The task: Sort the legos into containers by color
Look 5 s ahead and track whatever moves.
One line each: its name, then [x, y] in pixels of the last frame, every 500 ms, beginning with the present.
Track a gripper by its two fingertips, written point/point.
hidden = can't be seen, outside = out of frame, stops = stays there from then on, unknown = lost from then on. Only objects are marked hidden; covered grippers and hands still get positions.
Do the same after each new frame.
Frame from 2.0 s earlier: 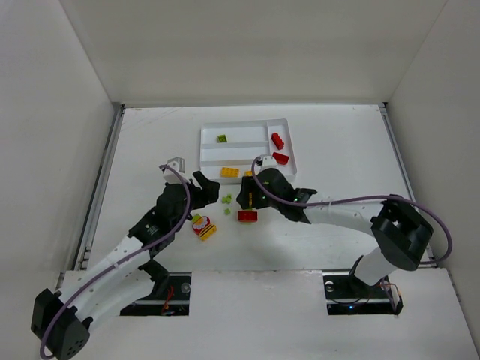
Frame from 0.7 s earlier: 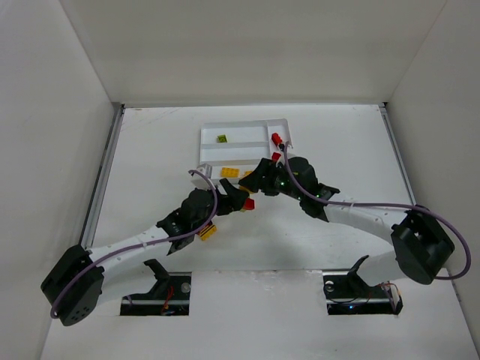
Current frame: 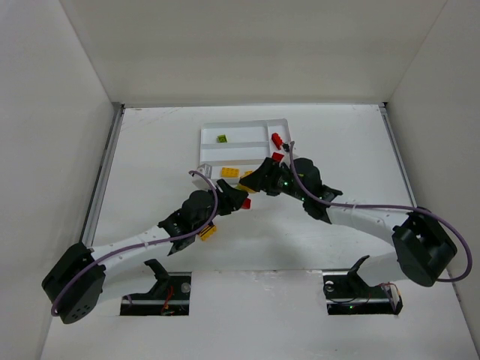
large yellow lego: [247, 187] [261, 174] [260, 163] [262, 166] stops
red rectangular lego: [241, 202] [229, 198] [215, 192] [213, 192] [215, 191] [216, 189] [218, 187] [221, 187] [225, 186] [226, 186] [229, 186]
long green lego: hidden [227, 184] [213, 178] [210, 177] [212, 177] [213, 176] [213, 174] [218, 173] [221, 172] [223, 172] [226, 172]
green sloped lego: hidden hidden hidden hidden hidden hidden [215, 191] [218, 192] [221, 191] [223, 191] [225, 191]
robot's left gripper: [237, 194]/[246, 192] [223, 191]/[232, 188] [206, 185]/[214, 181] [207, 185]/[216, 182] [208, 185]/[216, 181] [209, 183]/[216, 178] [213, 182]/[218, 175] [219, 183]/[221, 176] [223, 182]/[224, 175] stops
robot's right gripper: [241, 179]/[252, 182] [255, 166]/[264, 170] [249, 156]/[264, 160] [254, 161]/[270, 163] [253, 160]/[273, 163] [237, 177]/[250, 176] [221, 198]/[233, 192] [224, 185]/[231, 185] [225, 188]/[229, 190] [225, 187]/[227, 189] [229, 188]/[231, 190]

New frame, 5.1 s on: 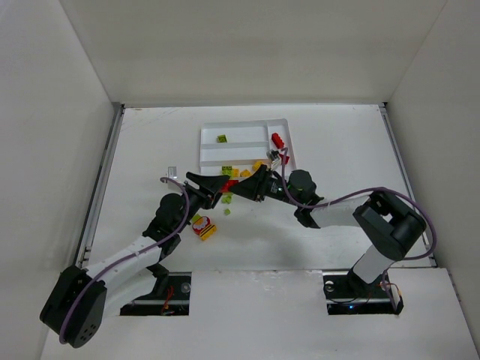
red rectangular lego: [229, 186] [230, 189] [231, 192] [232, 191] [235, 188] [235, 189] [235, 190] [237, 191] [238, 193] [239, 196] [238, 198]
long green lego: [227, 172] [228, 175] [229, 178] [230, 178] [233, 175] [232, 174] [232, 175] [233, 176] [234, 178] stops
green sloped lego: [226, 191] [227, 194] [228, 196] [229, 196] [232, 193] stops
robot's left gripper: [225, 185]/[228, 176] [225, 183]/[229, 173] [228, 183]/[231, 176] [228, 183]/[231, 176] [230, 185]/[234, 176] [236, 185]/[240, 177] [235, 183]/[238, 176] [235, 182]/[237, 176] [234, 185]/[238, 180] [237, 188]/[240, 183] [236, 190]/[240, 185]
robot's right gripper: [229, 188]/[231, 190] [231, 192]/[234, 194] [233, 193]/[235, 195] [234, 193]/[236, 195] [237, 190]/[239, 193] [236, 192]/[237, 194] [239, 191]/[240, 193] stops

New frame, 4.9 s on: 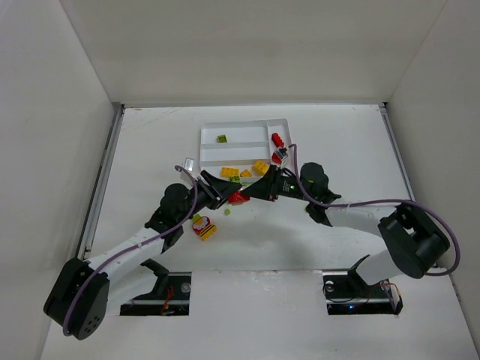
red rectangular lego: [239, 197] [236, 202] [248, 192] [269, 172] [282, 159] stops
long green lego: [235, 182] [227, 180] [221, 179] [219, 181] [219, 183] [223, 184] [229, 210] hidden hidden hidden [232, 200]
green sloped lego: [235, 193] [230, 192] [224, 192] [222, 195] [222, 197] [224, 197] [230, 200] [231, 201] [232, 201] [233, 201] [235, 198]
robot's left gripper: [235, 189]/[240, 184] [228, 187]/[233, 181] [216, 179]/[220, 173] [216, 187]/[221, 182] [218, 189]/[223, 184] [222, 189]/[227, 185] [225, 203]/[234, 203] [225, 204]/[235, 206] [226, 204]/[237, 206] [226, 204]/[236, 206] [221, 202]/[240, 205]
robot's right gripper: [241, 192]/[242, 193] [240, 197]/[242, 196] [255, 177]/[258, 178] [288, 153]/[291, 155] [285, 153]/[298, 161] [251, 172]/[257, 171] [233, 187]/[248, 184] [229, 196]/[244, 195] [227, 196]/[235, 196] [228, 197]/[234, 197] [231, 193]/[237, 194]

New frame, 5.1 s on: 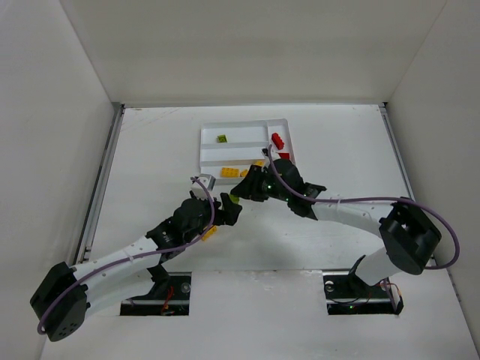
long green lego: [232, 200] [231, 197] [232, 196] [231, 196] [231, 197] [230, 198] [229, 196] [222, 189] [202, 175] [198, 172] [198, 167]
green sloped lego: [235, 196] [238, 193] [238, 190] [238, 190] [238, 193] [237, 195] [236, 193] [241, 180] [252, 149] [246, 138] [245, 133]
robot's left gripper: [221, 202]/[241, 206] [220, 199]/[234, 202] [222, 203]/[236, 205] [225, 201]/[236, 203] [225, 199]/[236, 201] [230, 201]/[236, 203] [230, 200]/[236, 201] [214, 192]/[220, 192] [202, 181]/[207, 180] [200, 179]/[206, 177] [200, 173]/[205, 170]
robot's right gripper: [232, 191]/[237, 192] [238, 183]/[244, 185] [240, 181]/[245, 183] [239, 180]/[244, 183] [239, 184]/[243, 186] [236, 186]/[244, 190] [234, 193]/[239, 196] [248, 175]/[253, 177] [248, 149]/[254, 151] [240, 141]/[246, 143] [242, 132]/[249, 135]

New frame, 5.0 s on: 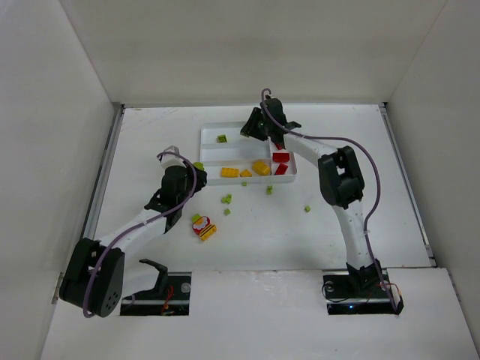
long green lego: [198, 168] [200, 163] [205, 154] hidden hidden [232, 135] stops
robot's left gripper: [199, 175]/[204, 172] [202, 169]/[207, 167] [205, 163]/[210, 161] [222, 134]/[227, 132] [227, 128]/[232, 126] [224, 129]/[232, 125] [195, 166]/[202, 162] [180, 198]/[186, 195] [178, 203]/[184, 199] [176, 202]/[182, 198] [193, 198]/[201, 195]
robot's right gripper: [242, 132]/[249, 134] [240, 131]/[249, 135] [257, 139]/[260, 140] [263, 178]/[265, 179] [264, 170]/[267, 171] [263, 172]/[267, 172] [226, 193]/[234, 191] [227, 207]/[233, 204] [224, 212]/[235, 207] [229, 203]/[232, 202] [243, 147]/[246, 147]

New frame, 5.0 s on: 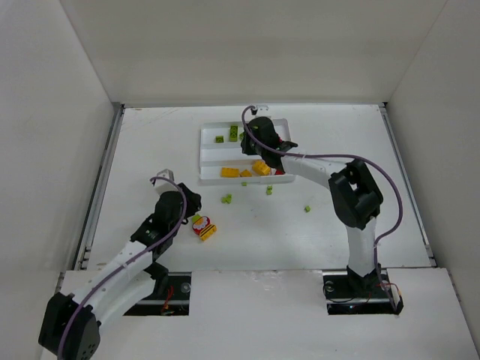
robot's left gripper: [191, 198]/[198, 195] [212, 198]/[220, 197] [219, 197]/[226, 197] [221, 196]/[226, 196] [215, 196]/[220, 196] [217, 198]/[222, 197] [214, 199]/[222, 199] [216, 200]/[224, 199] [217, 203]/[224, 203] [221, 201]/[225, 201] [218, 186]/[222, 185]
robot's right gripper: [242, 145]/[246, 144] [243, 153]/[257, 153] [254, 155]/[268, 155] [256, 175]/[270, 174] [253, 174]/[266, 174] [257, 176]/[269, 176] [263, 188]/[278, 188] [265, 193]/[276, 193] [266, 193]/[273, 193] [265, 192]/[271, 192] [265, 189]/[269, 189]

